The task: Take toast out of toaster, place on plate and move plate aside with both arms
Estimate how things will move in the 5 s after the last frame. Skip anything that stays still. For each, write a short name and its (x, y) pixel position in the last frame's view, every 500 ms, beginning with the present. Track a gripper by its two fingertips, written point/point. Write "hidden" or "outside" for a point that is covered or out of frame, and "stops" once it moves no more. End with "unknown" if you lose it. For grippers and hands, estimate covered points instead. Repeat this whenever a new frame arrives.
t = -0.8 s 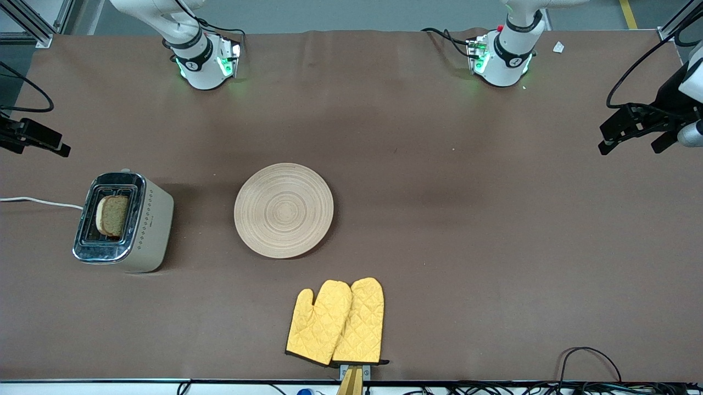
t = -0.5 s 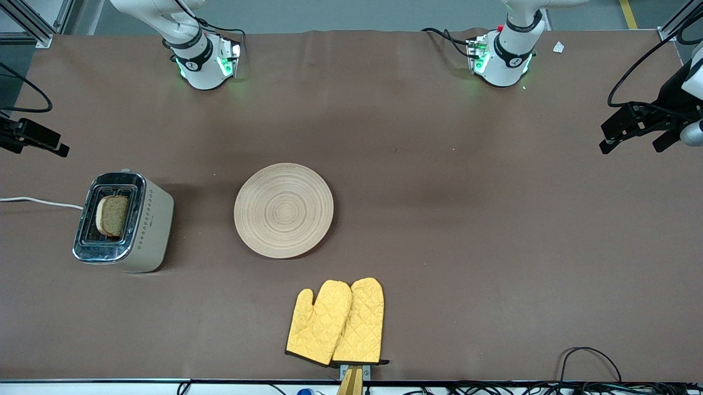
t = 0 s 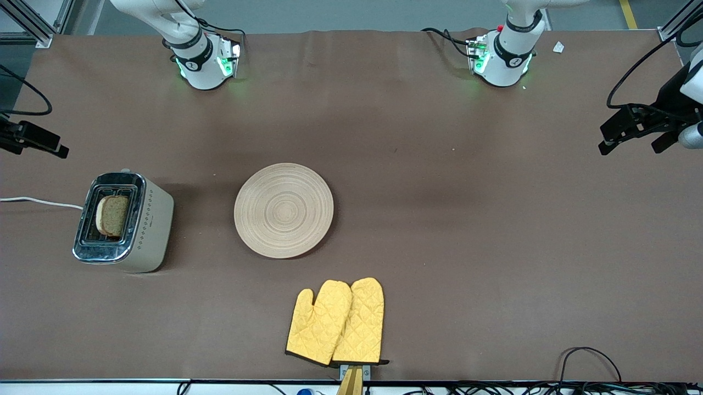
slice of toast: (113, 216) (113, 216) (113, 216) (112, 216) (121, 214) (177, 208) (257, 220) (300, 222) (280, 207) (265, 202) (265, 204)
robot's left gripper: (604, 151)/(652, 149) (603, 151)/(651, 149) (602, 150)/(651, 149) (601, 150)/(649, 148) (601, 150)/(650, 148) (601, 150)/(650, 148) (598, 148)/(645, 147) (594, 150)/(641, 148) (593, 149)/(640, 148) (544, 153)/(584, 156) (445, 202)/(470, 202)
robot's right gripper: (23, 150)/(65, 154) (54, 198)/(89, 204) (83, 219)/(111, 221) (97, 221)/(100, 221) (83, 212)/(86, 212) (161, 208)/(164, 208) (244, 222)/(247, 222) (284, 225)/(286, 226) (253, 207)/(255, 207) (242, 199)/(243, 199) (210, 217)/(225, 216)

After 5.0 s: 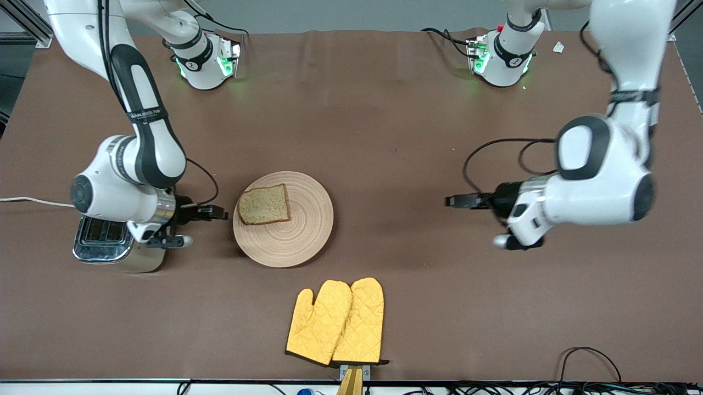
slice of toast: (265, 204) (265, 204) (265, 204) (274, 207) (300, 217) (325, 226) (383, 222) (440, 219) (484, 217) stops
round wooden plate: (283, 218) (283, 218) (283, 218) (293, 222) (320, 233) (347, 244) (404, 239) (461, 234) (505, 231) stops
robot's left gripper: (446, 202)/(472, 202) (358, 228)/(379, 227) (314, 219)/(335, 222) (313, 217)/(326, 221) (317, 224)/(319, 225) (387, 251)/(389, 251) (508, 248)/(509, 249) (548, 241)/(548, 242) (542, 242)/(543, 242) (548, 241)/(549, 246) (568, 247)/(582, 262)
robot's right gripper: (211, 217)/(226, 216) (112, 221)/(145, 219) (26, 182)/(68, 184) (31, 176)/(72, 180) (32, 176)/(74, 180) (31, 176)/(73, 180) (30, 176)/(72, 180) (12, 162)/(56, 167) (16, 161)/(60, 165) (24, 147)/(67, 148) (27, 146)/(70, 146)

